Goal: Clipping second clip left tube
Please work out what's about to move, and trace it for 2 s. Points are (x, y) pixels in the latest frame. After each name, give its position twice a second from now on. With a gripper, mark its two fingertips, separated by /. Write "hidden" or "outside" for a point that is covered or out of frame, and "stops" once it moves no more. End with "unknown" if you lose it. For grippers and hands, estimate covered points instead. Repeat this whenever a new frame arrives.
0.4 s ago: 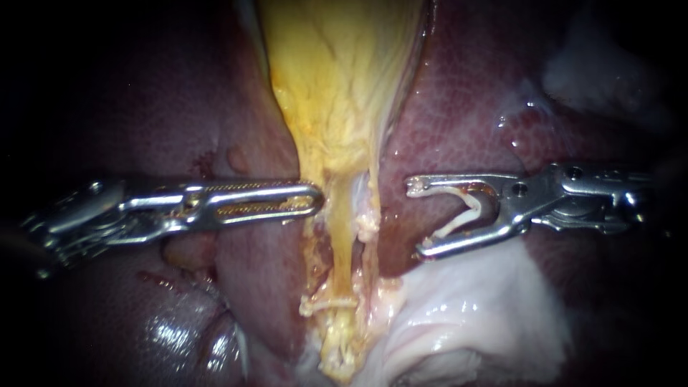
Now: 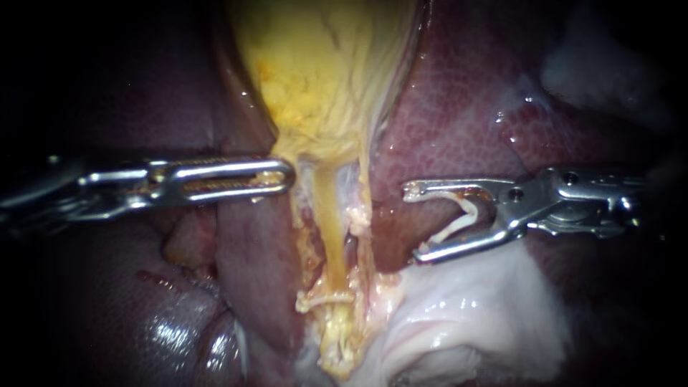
white surgical clip: (445, 220) (353, 275) (335, 269) (313, 291) (299, 304)
yellow gallbladder with duct: (328, 102) (314, 97) stops
left gripper: (294, 174)/(287, 167) (249, 147)/(242, 141) (252, 153)/(244, 145) stops
right gripper: (404, 190)/(414, 257) (323, 248)/(324, 309) (314, 239)/(306, 299) (287, 276)/(280, 312) (271, 298)/(264, 319)

